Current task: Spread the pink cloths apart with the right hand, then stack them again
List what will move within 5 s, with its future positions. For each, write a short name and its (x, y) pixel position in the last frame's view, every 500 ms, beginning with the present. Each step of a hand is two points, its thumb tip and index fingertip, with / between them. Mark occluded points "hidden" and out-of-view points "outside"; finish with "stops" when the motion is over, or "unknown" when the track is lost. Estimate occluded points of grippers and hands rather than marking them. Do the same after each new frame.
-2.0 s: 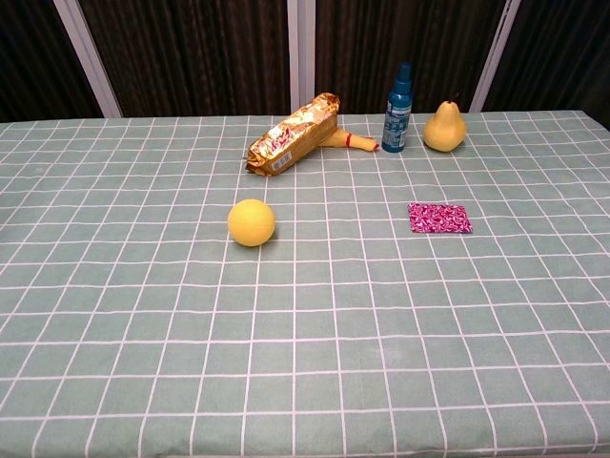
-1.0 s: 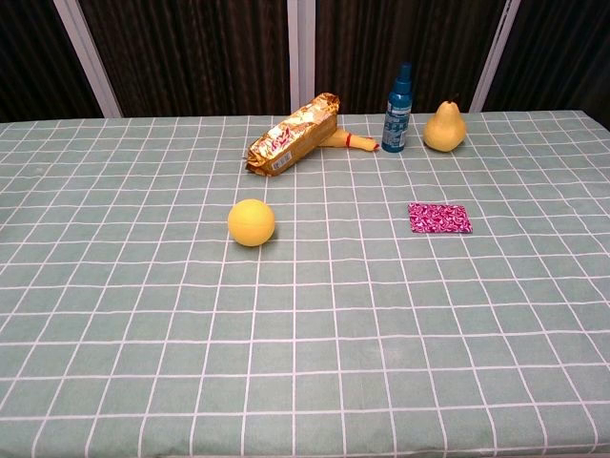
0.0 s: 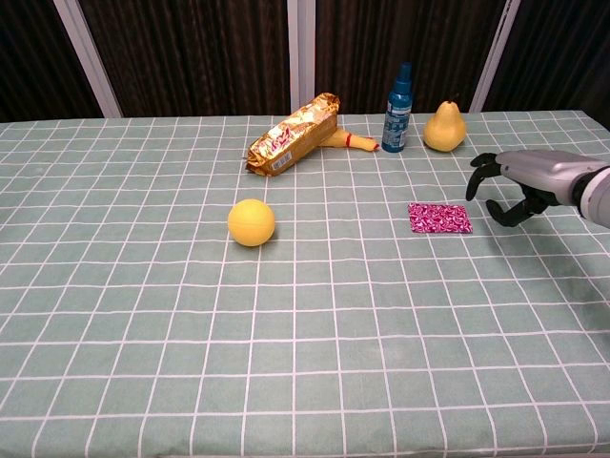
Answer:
pink patterned cloth: (439, 219) (439, 219) (439, 234) (450, 271) stops
pink patterned cloth: hidden hidden (439, 223) (439, 224) (439, 224) (427, 224) (408, 228) (405, 231) (401, 231) (384, 234) (374, 233)
right robot hand: (490, 202)/(469, 198) (458, 209)/(439, 206) (459, 231)/(437, 226) (475, 261)/(448, 259) (486, 221)/(464, 218) (452, 230)/(433, 224) (429, 231)/(408, 225) (468, 209)/(444, 203) (461, 237)/(440, 232) (440, 239)/(420, 234) (446, 227)/(423, 212)

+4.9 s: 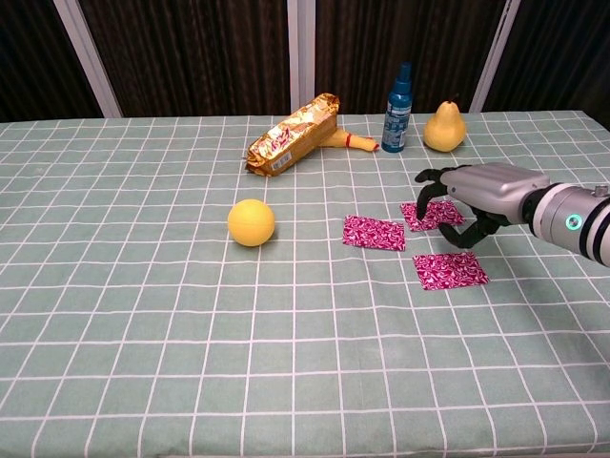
pink patterned cloth: (432, 216) (432, 216) (432, 216) (431, 216) (443, 217) (459, 244) (452, 267) (449, 269) (452, 272) stops
right robot hand: (442, 225)/(420, 218) (455, 232)/(428, 196) (445, 231)/(420, 197) (446, 230)/(424, 199) (460, 230)/(437, 199) (477, 259)/(453, 225) (470, 283)/(447, 248) (465, 284)/(443, 248) (466, 284)/(442, 246) (422, 259)/(403, 222) (382, 251)/(369, 215)

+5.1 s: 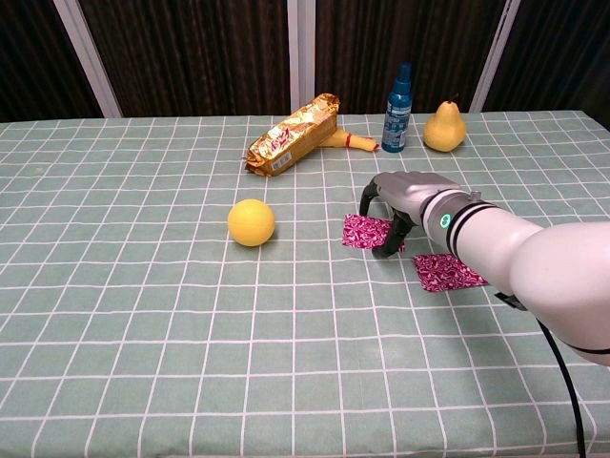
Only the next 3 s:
pink patterned cloth: (374, 233) (374, 233) (377, 234) (402, 218) (452, 258) (453, 272) (453, 274)
right robot hand: (375, 251)/(362, 215) (373, 253)/(365, 214) (379, 252)/(369, 217) (410, 235)/(394, 200) (465, 275)/(437, 238) (468, 290)/(440, 253) (477, 276)/(444, 232)

